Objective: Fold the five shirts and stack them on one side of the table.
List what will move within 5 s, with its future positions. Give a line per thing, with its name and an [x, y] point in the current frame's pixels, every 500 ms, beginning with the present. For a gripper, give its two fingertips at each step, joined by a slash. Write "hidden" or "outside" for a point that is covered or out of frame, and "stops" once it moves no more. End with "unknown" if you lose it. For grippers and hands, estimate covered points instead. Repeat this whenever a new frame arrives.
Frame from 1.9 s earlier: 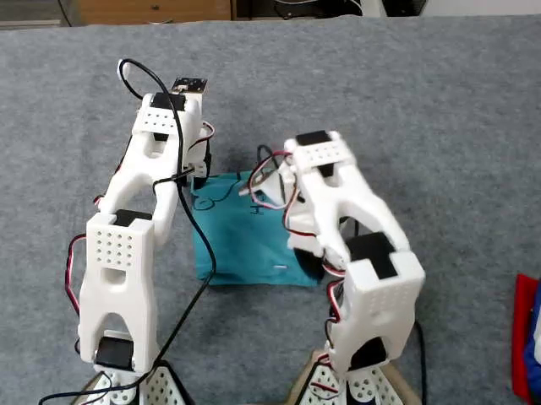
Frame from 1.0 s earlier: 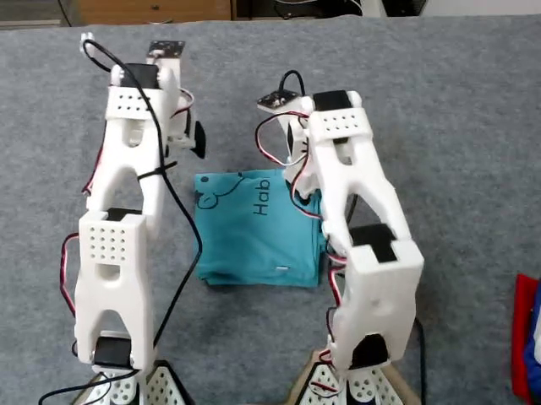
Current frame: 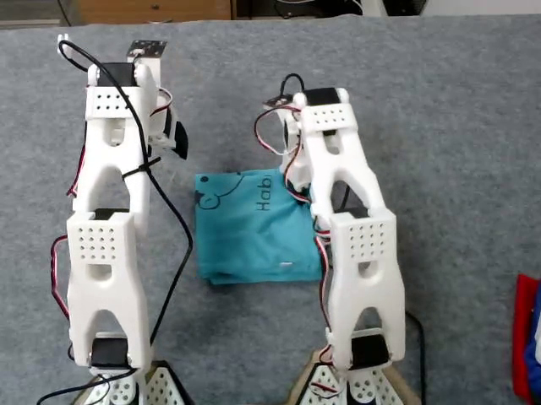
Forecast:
folded teal shirt: [260, 225] [268, 198] [275, 175] [274, 171] [274, 171] [274, 171] [271, 168] [307, 163] [403, 171] [517, 228] hidden
left gripper: [185, 159]/[150, 156] [181, 158]/[146, 156] [178, 158]/[142, 156] [178, 158]/[142, 156] [167, 158]/[133, 156] [161, 157]/[126, 155] stops
right gripper: [314, 202]/[303, 194] [311, 170]/[301, 163] [310, 142]/[299, 135] [311, 133]/[292, 123] [311, 125]/[338, 132] [291, 132]/[322, 141] [298, 142]/[315, 145] [342, 135]/[353, 138] [448, 141]/[456, 146] outside outside

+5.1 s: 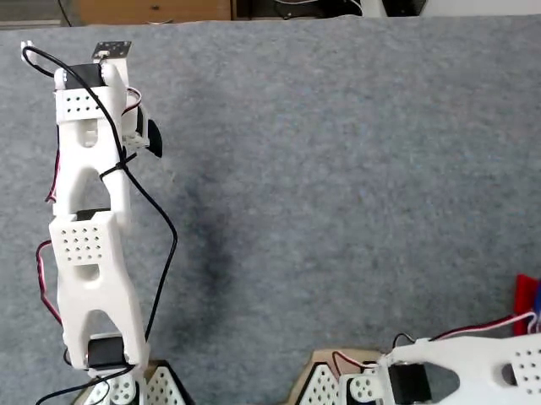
left gripper: [161, 157]/[125, 155] [159, 152]/[123, 151] [145, 156]/[111, 158] [115, 189]/[88, 191] [106, 224]/[87, 226] [132, 264]/[119, 264] [150, 283]/[141, 283] [155, 302]/[145, 302] stops
right gripper: outside outside outside outside [390, 209]/[402, 208] [364, 267]/[375, 265] [353, 290]/[362, 287] [351, 301]/[360, 299] stops

